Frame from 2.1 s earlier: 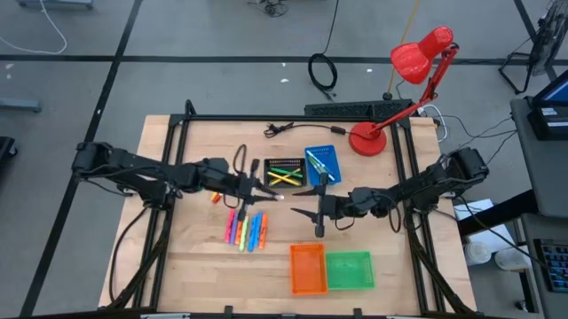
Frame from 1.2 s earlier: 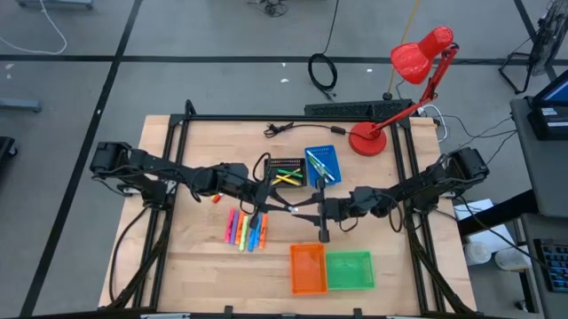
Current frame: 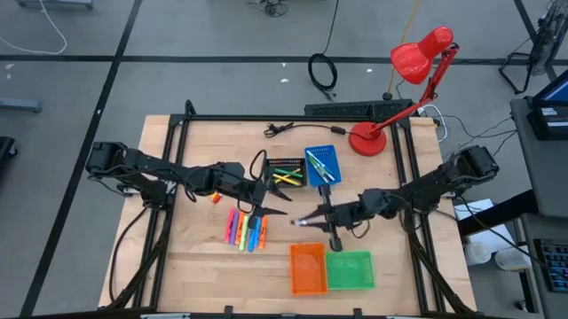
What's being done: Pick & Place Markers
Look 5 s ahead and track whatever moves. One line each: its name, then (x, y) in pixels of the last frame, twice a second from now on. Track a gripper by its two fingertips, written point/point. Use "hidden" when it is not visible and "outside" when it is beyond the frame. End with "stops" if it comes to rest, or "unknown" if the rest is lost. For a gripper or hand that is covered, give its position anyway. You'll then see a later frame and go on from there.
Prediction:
white marker with black cap: (299, 223) (331, 260) (338, 267) (344, 272) stops
robot's left gripper: (292, 201)/(288, 213) (281, 188)/(279, 200) (277, 181)/(277, 192) (276, 180)/(276, 191) (269, 178)/(269, 188) (216, 165)/(223, 172) (197, 174)/(206, 178) (190, 180)/(199, 185) (194, 180)/(202, 186) (202, 185)/(210, 192) (191, 189)/(200, 195)
robot's right gripper: (299, 223)/(299, 222) (329, 261)/(329, 261) (347, 274)/(346, 273) (347, 275)/(346, 272) (346, 277)/(342, 268) stops

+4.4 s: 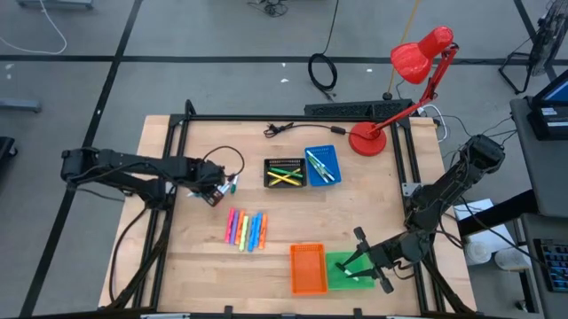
white marker with green cap: (200, 191) (204, 192) (208, 194) (212, 196) (211, 197) hidden hidden hidden (213, 197) stops
white marker with red cap: (222, 192) (226, 194) (230, 195) stops
robot's left gripper: (202, 184)/(209, 191) (191, 189)/(200, 195) (202, 190)/(210, 197) (215, 179)/(221, 186) (197, 185)/(205, 191) (196, 194)/(205, 199) (196, 194)/(205, 198) (199, 197)/(202, 198) (215, 185)/(216, 186) (267, 182)/(267, 184) (285, 204)/(284, 206)
robot's right gripper: (346, 277)/(342, 268) (346, 277)/(342, 268) (344, 274)/(340, 266) (343, 274)/(340, 265) (343, 274)/(340, 265) (343, 274)/(340, 265) (343, 274)/(340, 265) (343, 274)/(340, 265) (340, 268)/(336, 260) (317, 225)/(317, 216) (295, 228)/(293, 213)

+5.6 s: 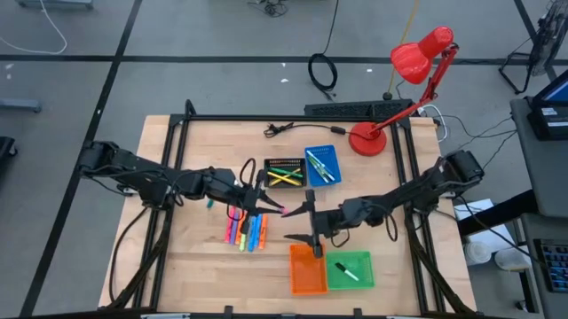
white marker with pink cap: (283, 211) (283, 211) (283, 211) (283, 211) (283, 212) (303, 233) (342, 273) stops
robot's left gripper: (283, 210)/(283, 212) (284, 209)/(283, 212) (283, 209)/(283, 212) (283, 209)/(282, 212) (284, 208)/(282, 213) (283, 204)/(280, 215) (267, 185)/(266, 196) (258, 185)/(258, 194) stops
robot's right gripper: (283, 234)/(282, 217) (284, 213)/(286, 197) (279, 215)/(280, 198) (276, 212)/(277, 199) (277, 214)/(277, 212) (297, 237)/(296, 235) (338, 277)/(338, 275) (344, 275)/(343, 272) (343, 275)/(341, 272) (344, 279)/(342, 276) (340, 271)/(338, 268)

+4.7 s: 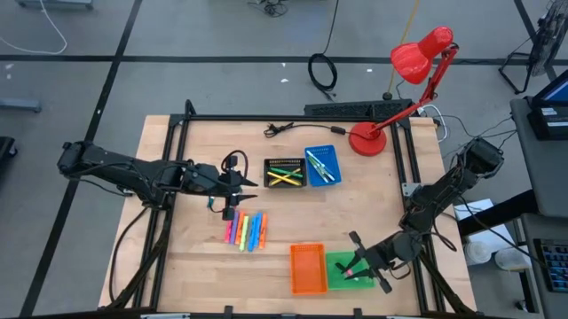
white marker with green cap: (213, 197) (213, 197) (213, 197) hidden hidden hidden hidden hidden hidden hidden (270, 210)
robot's left gripper: (258, 185)/(258, 195) (258, 185)/(258, 195) (256, 186)/(256, 196) (216, 183)/(222, 188) (207, 194)/(213, 199) (207, 197)/(213, 202) (208, 202)/(213, 208) (211, 204)/(215, 210) (211, 206)/(212, 208) (227, 199)/(228, 201) (270, 206)/(269, 208)
robot's right gripper: (344, 279)/(342, 275) (340, 269)/(337, 263) (341, 274)/(335, 260) (340, 274)/(334, 260) (338, 271)/(333, 258) (338, 271)/(333, 258) (337, 269)/(332, 256) (337, 269)/(332, 256) (337, 269)/(332, 256) (328, 255)/(324, 242) (305, 208)/(307, 195)

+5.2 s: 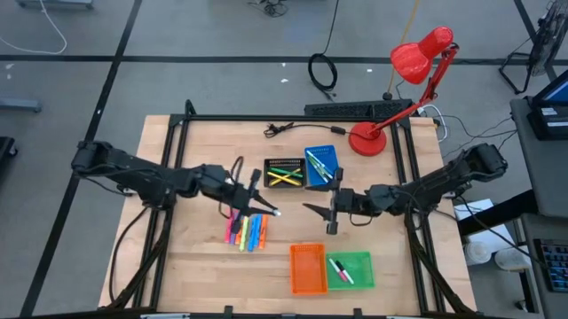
white marker with green cap: (276, 213) (283, 212) (284, 212) (285, 214) (316, 243) (348, 280) (350, 277) (352, 277) stops
robot's left gripper: (277, 211)/(276, 214) (284, 208)/(284, 211) (284, 210)/(283, 212) (284, 210)/(282, 213) (271, 191)/(269, 205) (268, 186)/(267, 199) (266, 188)/(264, 201) (228, 175)/(235, 183) (217, 181)/(225, 186) (223, 182)/(231, 187) (218, 185)/(226, 192)
robot's right gripper: (303, 203)/(305, 190) (283, 219)/(284, 203) (278, 223)/(278, 213) (277, 214)/(277, 213) (313, 249)/(313, 248) (344, 280)/(343, 278) (339, 274)/(337, 265) (337, 275)/(334, 265) stops

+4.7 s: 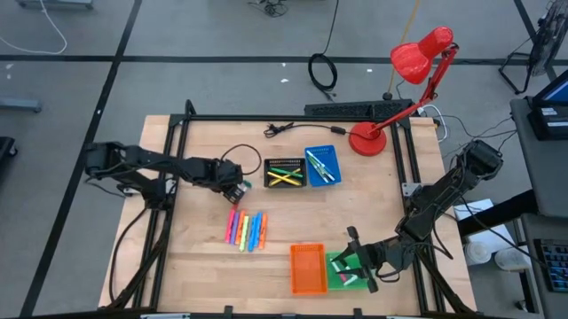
white marker with yellow cap: hidden hidden hidden hidden (264, 203) (276, 213) (279, 215) (280, 214) (292, 230) (326, 265) (342, 278)
robot's left gripper: (223, 185)/(230, 191) (214, 187)/(222, 194) (216, 190)/(219, 194) (212, 188)/(213, 190) (259, 193)/(259, 195) (279, 215)/(278, 218) (280, 214)/(279, 216) (279, 215)/(279, 217) (280, 207)/(276, 220) (263, 185)/(262, 200) (260, 182)/(261, 197)
robot's right gripper: (335, 273)/(332, 263) (335, 273)/(332, 263) (335, 272)/(332, 263) (332, 268)/(329, 258) (312, 234)/(312, 225) (290, 220)/(291, 204) (275, 229)/(275, 213) (273, 213)/(273, 212) (281, 224)/(281, 223) (323, 280)/(323, 278) (342, 282)/(341, 278)

